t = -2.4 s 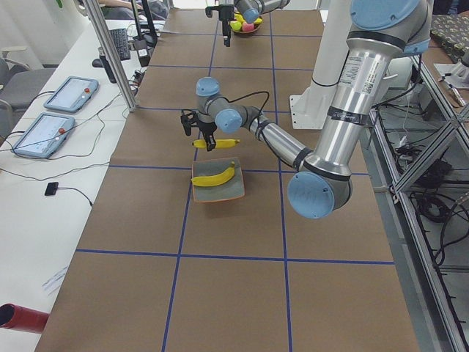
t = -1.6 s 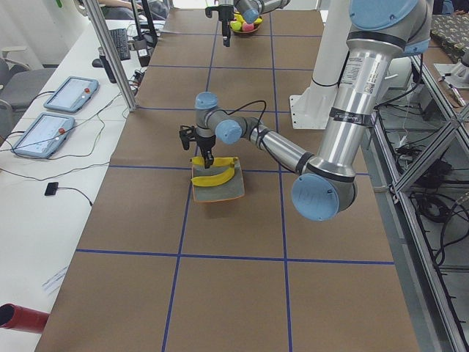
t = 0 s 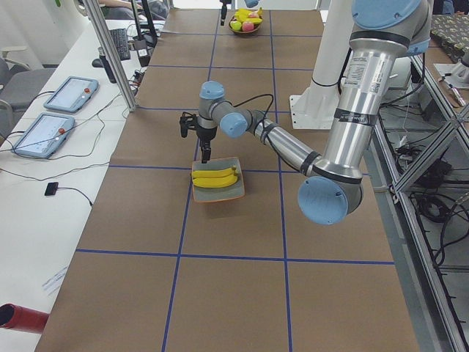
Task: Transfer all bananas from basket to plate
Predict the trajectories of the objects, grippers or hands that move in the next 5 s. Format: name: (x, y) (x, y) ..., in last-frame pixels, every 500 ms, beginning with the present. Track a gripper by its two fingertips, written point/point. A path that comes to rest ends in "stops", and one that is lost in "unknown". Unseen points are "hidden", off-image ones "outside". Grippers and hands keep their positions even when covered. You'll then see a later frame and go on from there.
robot's left gripper: (204, 161)/(202, 146) (205, 160)/(203, 145) (206, 160)/(204, 145) (207, 161)/(205, 146) (209, 161)/(207, 146) (210, 162)/(207, 147) (211, 162)/(208, 147) (212, 162)/(209, 148) stops
robot's right gripper: (223, 23)/(223, 18) (232, 13)/(230, 6) (236, 11)/(234, 3) (240, 13)/(237, 5) (245, 14)/(240, 6) (244, 14)/(238, 7) (244, 16)/(238, 9) (244, 19)/(238, 13) stops

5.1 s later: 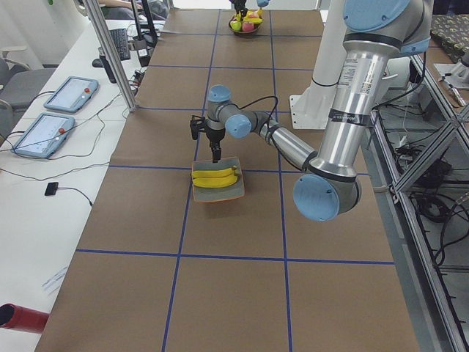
curved yellow banana: (248, 19) (248, 19) (248, 19) (248, 18) (248, 16) (244, 12) (240, 6) (235, 7) (230, 18) (226, 28) (231, 43)
robot's left gripper: (215, 162)/(212, 147) (215, 161)/(212, 147) (215, 161)/(213, 147) (215, 161)/(213, 147) (215, 161)/(213, 147) (216, 161)/(214, 146) (216, 160)/(213, 145) (212, 143)/(210, 128) (217, 120)/(218, 104) (231, 98)/(231, 81) (237, 84)/(236, 65)
robot's right gripper: (242, 19)/(238, 15) (241, 20)/(237, 16) (241, 20)/(238, 17) (241, 20)/(238, 17) (240, 16)/(237, 14) (238, 9)/(236, 6) (233, 1)/outside outside (214, 11)/(213, 10) (214, 27)/(213, 26) (220, 43)/(219, 43)

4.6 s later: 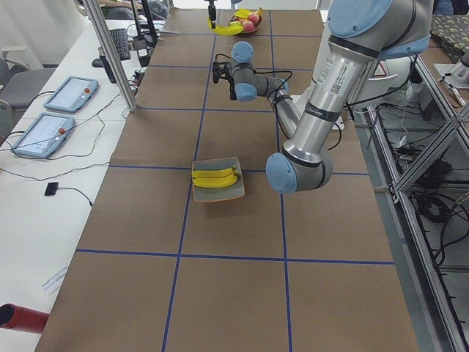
curved yellow banana: (225, 29) (232, 45) (237, 52) (241, 54) (244, 56) (244, 57) (245, 57) (245, 57) (245, 58) (239, 71) (229, 88)
robot's left gripper: (232, 96)/(232, 79) (238, 82)/(236, 63) (245, 73)/(242, 54) (251, 69)/(248, 50) (255, 69)/(251, 50) (254, 68)/(250, 50) (254, 68)/(250, 51) (254, 66)/(251, 54) (254, 64)/(252, 56) (254, 66)/(252, 58) (247, 77)/(245, 70)
robot's right gripper: (214, 29)/(213, 28) (221, 45)/(220, 45) (228, 53)/(227, 53) (231, 54)/(230, 55) (232, 56)/(230, 57) (233, 56)/(231, 57) (233, 56)/(231, 57) (233, 57)/(231, 57) (233, 56)/(230, 57) (233, 51)/(230, 54) (227, 44)/(225, 47)

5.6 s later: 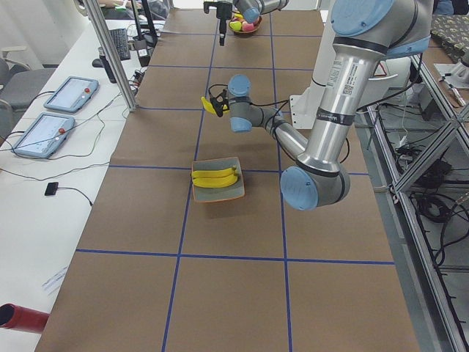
curved yellow banana: (219, 108) (215, 125) (211, 143) (209, 151) (208, 156) (212, 162) stops
robot's left gripper: (233, 109)/(229, 102) (229, 131)/(224, 124) (226, 144)/(221, 137) (223, 158)/(218, 151) (223, 159)/(219, 152) (223, 161)/(219, 153) (225, 166)/(216, 149) (218, 155)/(209, 138) (205, 137)/(196, 118) (192, 132)/(186, 111) (187, 137)/(184, 118)
robot's right gripper: (221, 43)/(222, 45) (220, 45)/(221, 46) (219, 46)/(220, 47) (219, 46)/(220, 47) (219, 46)/(220, 47) (218, 47)/(219, 48) (217, 47)/(218, 48) (211, 37)/(213, 38) (207, 21)/(209, 21) (212, 10)/(213, 5) (225, 2)/outside

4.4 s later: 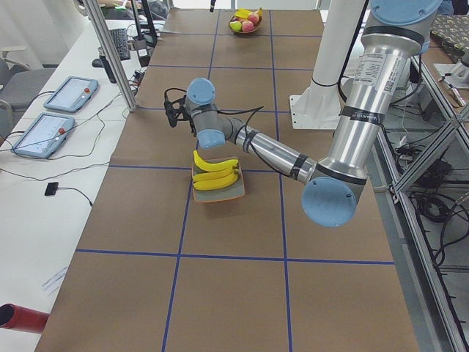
robot's left gripper: (194, 131)/(188, 111) (186, 137)/(184, 117) (191, 137)/(189, 119) (195, 135)/(194, 117) (197, 132)/(196, 114) (197, 132)/(196, 114) (198, 132)/(198, 115) (199, 133)/(199, 116) stops
robot's right gripper: (211, 12)/(212, 8) (222, 3)/outside (240, 4)/outside (244, 6)/outside (237, 4)/outside (236, 3)/outside (237, 5)/outside (238, 8)/(241, 1) (239, 11)/(242, 4) stops

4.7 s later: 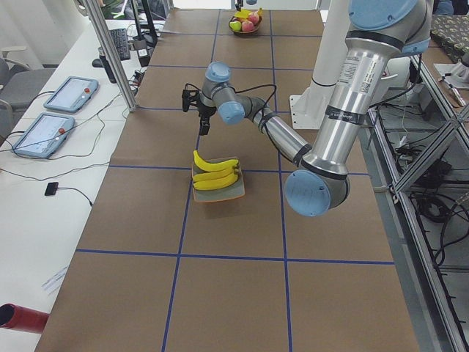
deep yellow banana: (248, 13) (249, 13) (250, 12) (250, 12) (251, 11) (251, 10) (251, 9) (251, 7) (238, 5) (224, 3) (211, 1)
robot's right gripper: (241, 11)/(243, 5) (243, 11)/(244, 5) (242, 11)/(244, 5) (243, 11)/(245, 5) (244, 11)/(245, 6) (245, 12)/(246, 7) (244, 11)/(245, 8) (243, 9)/(244, 5) outside outside (198, 2)/outside

